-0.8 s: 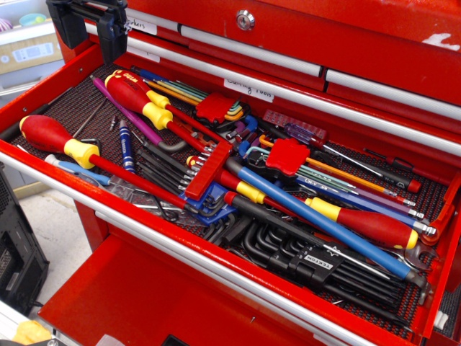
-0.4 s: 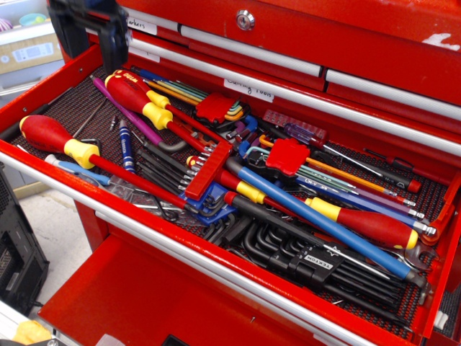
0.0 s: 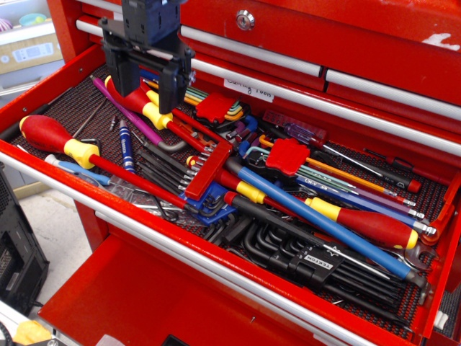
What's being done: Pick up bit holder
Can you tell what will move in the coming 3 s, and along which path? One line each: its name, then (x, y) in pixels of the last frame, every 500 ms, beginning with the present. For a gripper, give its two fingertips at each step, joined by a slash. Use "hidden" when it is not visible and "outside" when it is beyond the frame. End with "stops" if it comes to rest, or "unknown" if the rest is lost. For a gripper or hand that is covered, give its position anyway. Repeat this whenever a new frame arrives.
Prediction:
red bit holder: (207, 170) (207, 170) (207, 170) (206, 170) (206, 171) (206, 171) (200, 122)
black robot gripper: (127, 95)/(166, 112) (177, 138)/(218, 159) (179, 149)/(217, 170) (182, 155)/(217, 174) (185, 162)/(216, 179) (189, 168)/(216, 183) (186, 117)/(215, 133)

